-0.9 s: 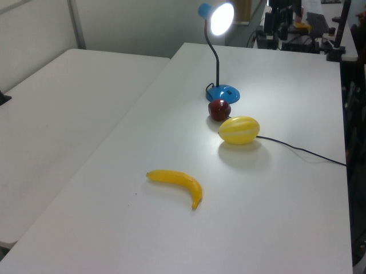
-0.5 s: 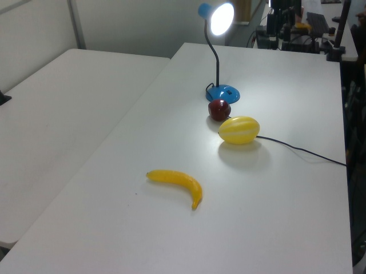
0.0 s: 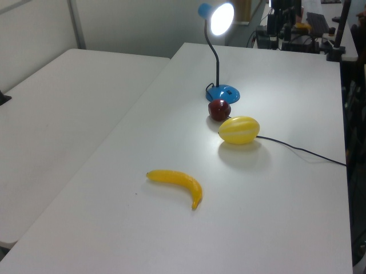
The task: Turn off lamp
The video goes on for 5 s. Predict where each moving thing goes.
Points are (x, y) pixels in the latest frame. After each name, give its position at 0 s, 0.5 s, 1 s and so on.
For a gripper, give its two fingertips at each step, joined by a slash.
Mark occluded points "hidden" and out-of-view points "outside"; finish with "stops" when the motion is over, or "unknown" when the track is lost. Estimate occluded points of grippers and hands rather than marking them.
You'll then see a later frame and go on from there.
gripper: (287, 41)/(275, 48) (288, 40)/(276, 47) (288, 40)/(276, 47) (288, 40)/(276, 47) (290, 38)/(277, 45) (277, 47)/(264, 55) (265, 50)/(262, 52) (254, 61)/(252, 62) (244, 73)/(242, 73) (236, 83)/(234, 84) (233, 87)/(230, 88)

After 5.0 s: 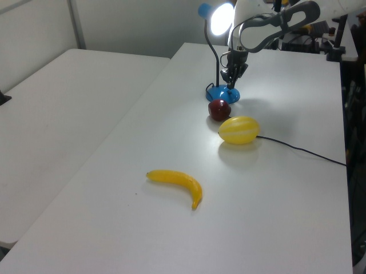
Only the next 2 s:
gripper: (232, 88)/(230, 89) (231, 91)/(229, 92) (233, 94)/(230, 95) (235, 91)/(233, 93) (253, 66)/(250, 68)

